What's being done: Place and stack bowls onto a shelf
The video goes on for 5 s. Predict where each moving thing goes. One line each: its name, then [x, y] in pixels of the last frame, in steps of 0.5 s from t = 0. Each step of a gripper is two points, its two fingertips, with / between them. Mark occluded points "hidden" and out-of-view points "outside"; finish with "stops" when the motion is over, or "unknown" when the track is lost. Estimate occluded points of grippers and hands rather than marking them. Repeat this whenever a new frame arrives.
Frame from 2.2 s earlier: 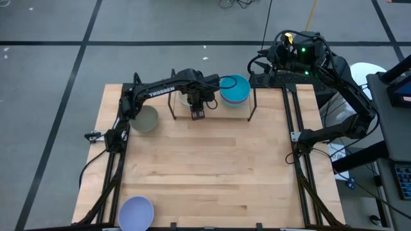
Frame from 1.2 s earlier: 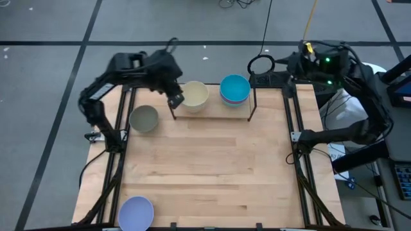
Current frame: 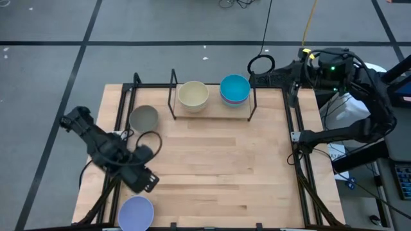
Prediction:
lavender bowl: [136, 214] [136, 214] [136, 214] [136, 215] [136, 216] [137, 216] [137, 203] [142, 164] [149, 121] [161, 86] [181, 64]
robot's left gripper: [145, 173]/[149, 177] [148, 205]/[153, 205] [153, 213]/[158, 213] [150, 212]/[156, 213] [151, 212]/[157, 212] [153, 209]/[158, 210] [153, 207]/[153, 207] [145, 171]/[145, 171] [160, 132]/[160, 132] [172, 93]/[172, 93] [188, 72]/[188, 72]
robot's right gripper: [271, 81]/[273, 72] [266, 81]/[267, 72] [266, 81]/[267, 72] [266, 81]/[267, 72] [265, 80]/[267, 70] [265, 78]/[267, 69] [265, 78]/[267, 69] [264, 75]/[267, 66] [264, 74]/[266, 64] [264, 73]/[267, 63] [266, 68]/[270, 59]

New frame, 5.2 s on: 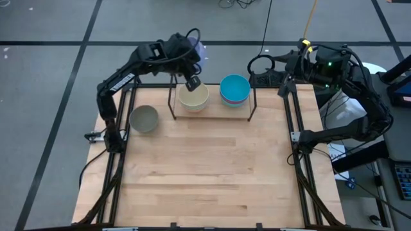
lavender bowl: [189, 55] [190, 67] [191, 79] [192, 91] [190, 94] stops
robot's left gripper: [198, 69]/[198, 70] [195, 79]/[195, 80] [198, 96]/[198, 96] [198, 102]/[198, 103] [197, 105]/[198, 108] [197, 101]/[199, 106] [198, 97]/[199, 100] [197, 102]/[197, 102] [199, 100]/[199, 100] [197, 102]/[197, 102] [195, 92]/[195, 92]

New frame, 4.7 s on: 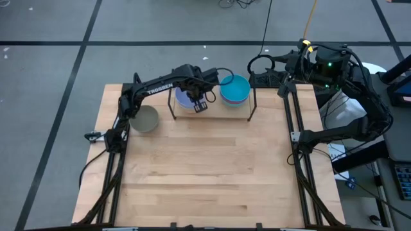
robot's left gripper: [196, 97]/[196, 97] [192, 90]/[192, 90] [177, 79]/[178, 79] [160, 73]/[161, 73] [155, 107]/[155, 107] [152, 125]/[152, 125] [147, 127]/[149, 130] [145, 130]/[148, 133] [144, 129]/[146, 132] [150, 127]/[152, 131] [148, 129]/[150, 132]
robot's right gripper: [266, 68]/[270, 59] [266, 68]/[270, 59] [264, 73]/[267, 64] [253, 85]/[254, 76] [251, 91]/[251, 82] [251, 91]/[251, 81] [250, 90]/[251, 80] [249, 88]/[250, 78] stops

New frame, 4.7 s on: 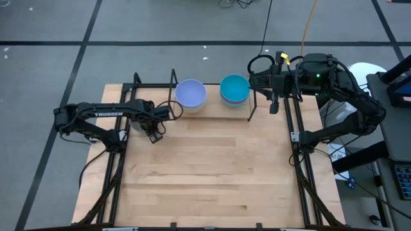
gray-green bowl: [144, 119] [142, 119] [137, 121] [138, 105] [161, 108] [183, 111] [206, 115] [209, 135] stops
robot's left gripper: [151, 127]/[153, 131] [146, 130]/[149, 133] [146, 132]/[146, 132] [148, 116]/[148, 116] [163, 88]/[163, 88] [190, 101]/[190, 102] [197, 127]/[197, 127] [196, 145]/[196, 145] [197, 145]/[196, 146] [197, 146]/[197, 147] [198, 143]/[198, 143]
robot's right gripper: [249, 86]/[250, 76] [249, 86]/[250, 76] [249, 85]/[250, 75] [251, 78]/[253, 68] [251, 79]/[253, 70] [251, 80]/[253, 70] [241, 101]/[240, 92] [230, 121]/[227, 113] [226, 127]/[222, 120] [223, 131]/[218, 124] [223, 138]/[218, 132]

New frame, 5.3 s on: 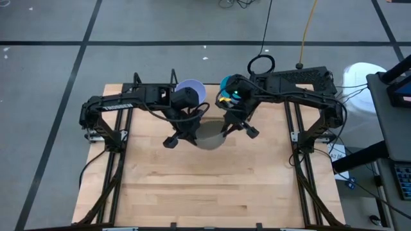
gray-green bowl: [210, 135] [213, 127] [216, 119] [217, 114] [221, 104] [232, 84] [234, 84] [233, 88] stops
robot's left gripper: [198, 141]/[198, 142] [205, 132]/[202, 135] [208, 118]/[206, 123] [207, 111]/[205, 116] [199, 101]/[199, 105] [189, 92]/[189, 97] [188, 92]/[188, 97] [188, 92]/[188, 97] [186, 93]/[186, 98] [162, 86]/[163, 90] [124, 83]/[126, 88]
robot's right gripper: [222, 137]/[221, 135] [226, 138]/[226, 138] [228, 135]/[228, 135] [227, 128]/[227, 128] [228, 119]/[228, 119] [235, 94]/[235, 94] [238, 98]/[238, 98] [233, 99]/[233, 99] [232, 99]/[232, 95] [245, 91]/[245, 84] [266, 87]/[267, 81]

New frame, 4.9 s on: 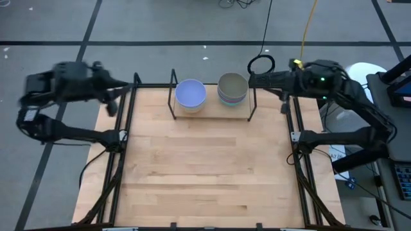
robot's left gripper: [132, 84]/[133, 88] [99, 85]/[101, 89] [80, 92]/[81, 96] [71, 98]/[71, 99] [66, 101]/[66, 102] [70, 113]/[71, 115] [86, 118]/[86, 119] [114, 119]/[114, 121] [134, 122]/[134, 124] [145, 125]/[145, 127] [156, 125]/[156, 127]
robot's right gripper: [263, 87]/[264, 81] [273, 90]/[273, 89] [289, 93]/[289, 93] [308, 99]/[308, 99] [306, 112]/[306, 112] [298, 113]/[298, 113] [287, 113]/[287, 113] [275, 115]/[275, 115] [269, 116]/[269, 116] [263, 117]/[263, 117] [262, 118]/[262, 118]

